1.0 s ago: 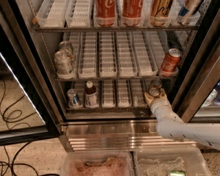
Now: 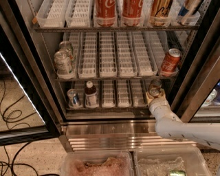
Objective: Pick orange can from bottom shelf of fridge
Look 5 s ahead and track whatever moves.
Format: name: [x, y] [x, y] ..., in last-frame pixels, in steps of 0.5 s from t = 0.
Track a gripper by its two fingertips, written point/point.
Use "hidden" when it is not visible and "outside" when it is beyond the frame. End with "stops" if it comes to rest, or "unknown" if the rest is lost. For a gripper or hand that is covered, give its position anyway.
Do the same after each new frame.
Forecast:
orange can: [153, 97] [153, 97] [153, 97] [153, 97] [153, 97] [152, 97] [154, 95] [149, 99] [144, 103] [139, 106] [134, 109]
orange can: [154, 89] [154, 89] [154, 89] [154, 89] [154, 89] [155, 90] [156, 92] [156, 93] [157, 95] [157, 96] [158, 97]
robot gripper with yellow fingers: [147, 92]/[162, 89] [147, 92]/[162, 89] [146, 91]/[162, 88] [147, 92]/[162, 88] [146, 91]/[162, 88] [145, 91]/[160, 86] [145, 90]/[159, 83] [140, 95]/[153, 87] [135, 99]/[148, 91] [131, 103]/[142, 94] [126, 107]/[137, 97]

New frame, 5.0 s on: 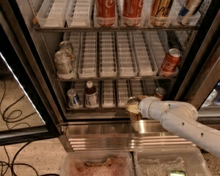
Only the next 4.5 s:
orange can: [134, 109] [140, 112] [145, 115] [149, 115] [153, 114] [135, 116] [116, 117] stops
robot gripper with yellow fingers: [126, 107]/[137, 97] [130, 109]/[142, 99] [134, 111]/[147, 101] [138, 111]/[152, 101] [142, 111]/[156, 100] [124, 114]/[136, 102] [106, 118]/[117, 103] [105, 115]/[117, 101] [105, 116]/[115, 102] [104, 116]/[114, 102]

